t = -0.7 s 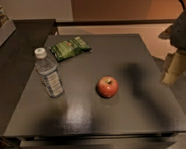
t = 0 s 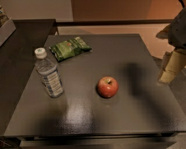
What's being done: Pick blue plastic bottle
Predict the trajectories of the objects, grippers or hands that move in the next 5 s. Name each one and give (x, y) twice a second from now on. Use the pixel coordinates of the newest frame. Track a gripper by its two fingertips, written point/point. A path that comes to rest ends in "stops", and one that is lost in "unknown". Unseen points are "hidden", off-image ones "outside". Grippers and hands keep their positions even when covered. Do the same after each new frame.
clear plastic water bottle: (49, 74) (49, 74) (49, 74) (49, 74) (49, 74) (49, 74) (49, 74) (49, 74) (49, 74) (50, 72) (52, 67)
robot gripper: (162, 85)/(157, 36) (140, 80)/(137, 36) (118, 76)/(118, 35) (97, 77)/(98, 34) (80, 81)/(80, 37) (67, 87)/(65, 40) (57, 92)/(53, 44) (54, 91)/(52, 48) (51, 89)/(51, 53) (50, 80)/(51, 57) (53, 74)/(54, 52)

